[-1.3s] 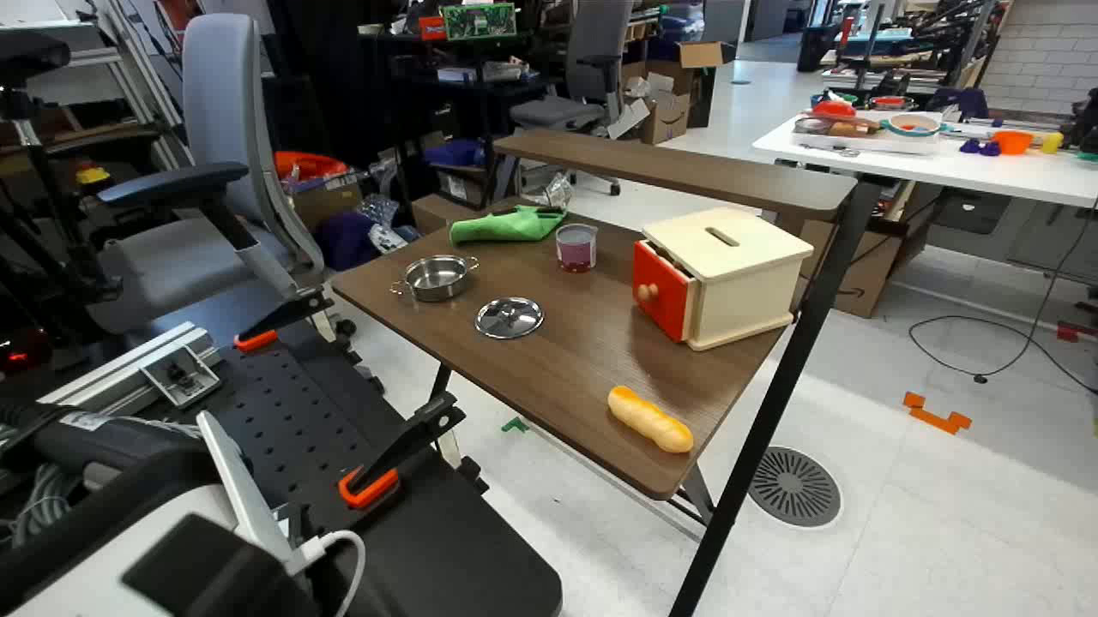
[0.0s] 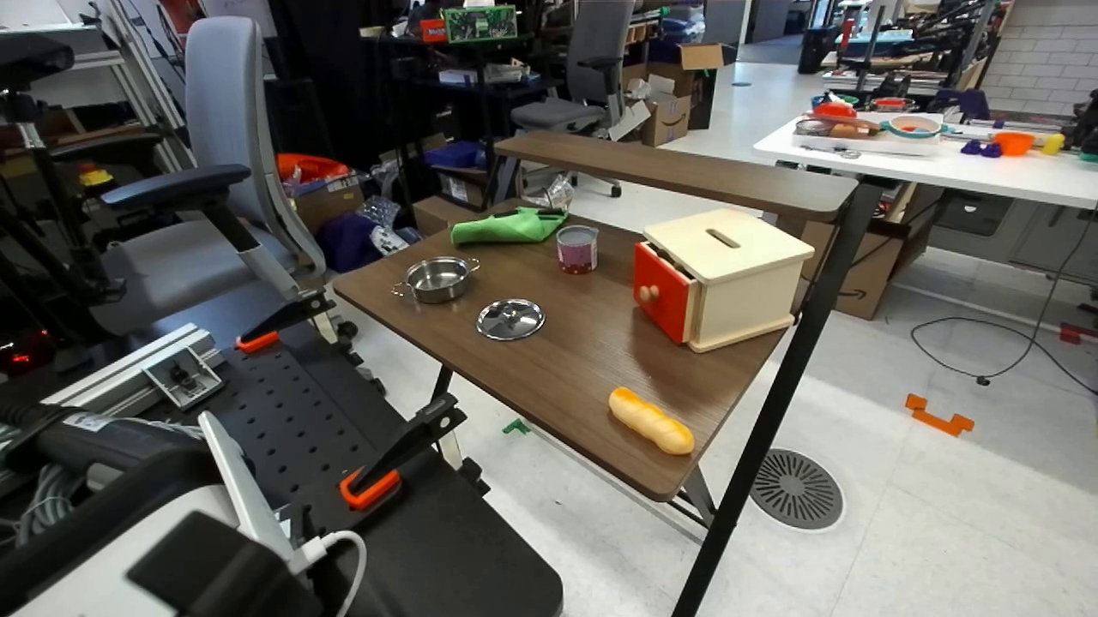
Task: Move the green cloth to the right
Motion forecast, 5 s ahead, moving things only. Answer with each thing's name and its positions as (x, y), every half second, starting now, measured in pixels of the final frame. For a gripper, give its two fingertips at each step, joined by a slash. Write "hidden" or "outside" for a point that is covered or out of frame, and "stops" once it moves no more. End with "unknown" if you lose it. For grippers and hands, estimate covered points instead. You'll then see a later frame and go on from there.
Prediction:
gripper: outside outside (337, 96)/(310, 77) (409, 151)/(384, 133) (443, 179)/(421, 162) (475, 187)/(454, 170) (481, 192)/(462, 175) (490, 208)/(471, 192) (494, 221)/(477, 206) (495, 222)/(488, 216) (496, 221)/(495, 221)

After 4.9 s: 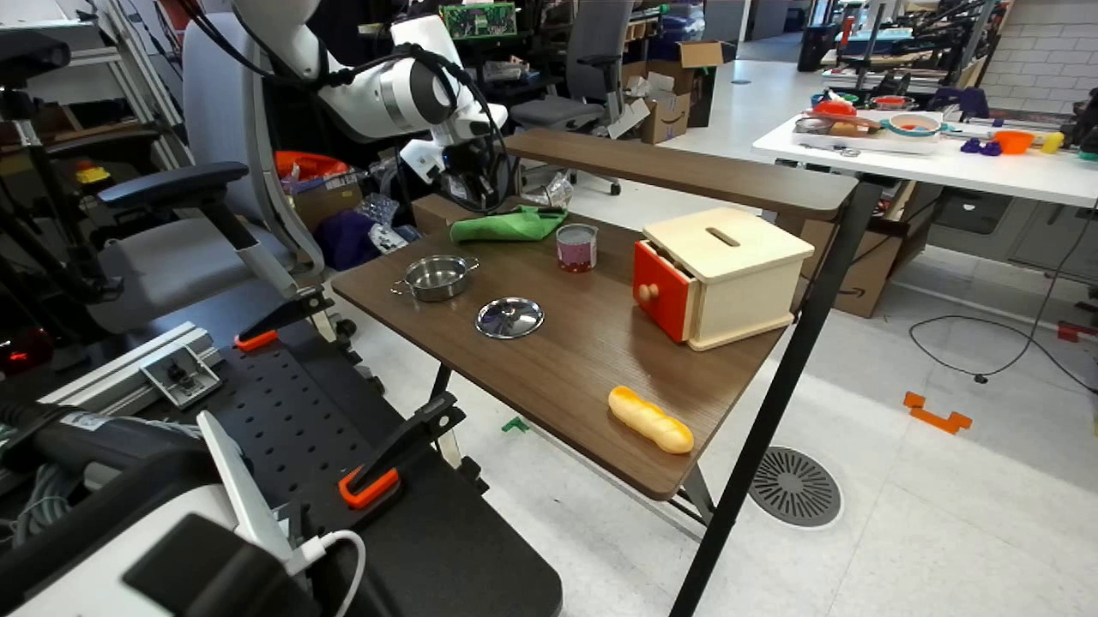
green cloth: (508, 225) (508, 225) (508, 225) (503, 215) (498, 205) (494, 197) (489, 226) (484, 255) (491, 266) (499, 275) (504, 281)
gripper: (495, 221)/(495, 221) (497, 222)/(495, 220) (505, 227)/(497, 220) (503, 224)/(503, 224) (502, 209)/(502, 209) (497, 174)/(496, 173) (484, 194)/(483, 194) (484, 233)/(483, 232) (509, 234)/(508, 234) (506, 257)/(503, 253) (515, 252)/(503, 235)

